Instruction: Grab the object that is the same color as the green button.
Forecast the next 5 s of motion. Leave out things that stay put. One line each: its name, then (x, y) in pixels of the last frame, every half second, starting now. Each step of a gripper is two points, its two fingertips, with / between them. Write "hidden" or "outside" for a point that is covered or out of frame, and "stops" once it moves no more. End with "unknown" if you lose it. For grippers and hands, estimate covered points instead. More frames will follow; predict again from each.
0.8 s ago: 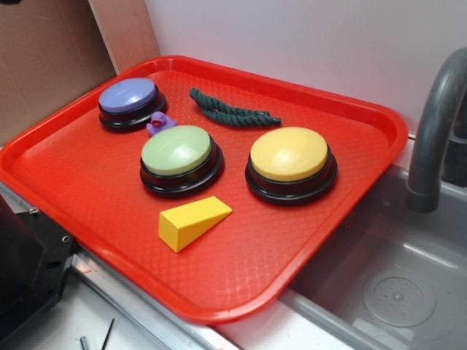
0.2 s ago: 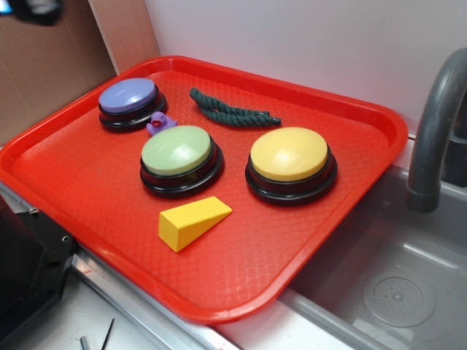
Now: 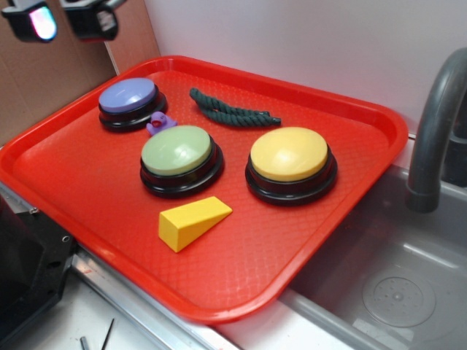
dark green rope: (231, 112) (231, 112) (231, 112) (231, 112) (231, 112) (231, 112) (231, 112) (234, 112) (238, 114) (230, 103) (188, 44)
robot's right gripper: (64, 37)/(113, 34) (119, 31)/(176, 20) (127, 40)/(183, 26) (152, 56)/(204, 31) (177, 84)/(226, 62) (189, 107)/(236, 88) (196, 114)/(242, 96) (206, 119)/(248, 105) (220, 116)/(243, 108) (210, 87)/(231, 83) outside

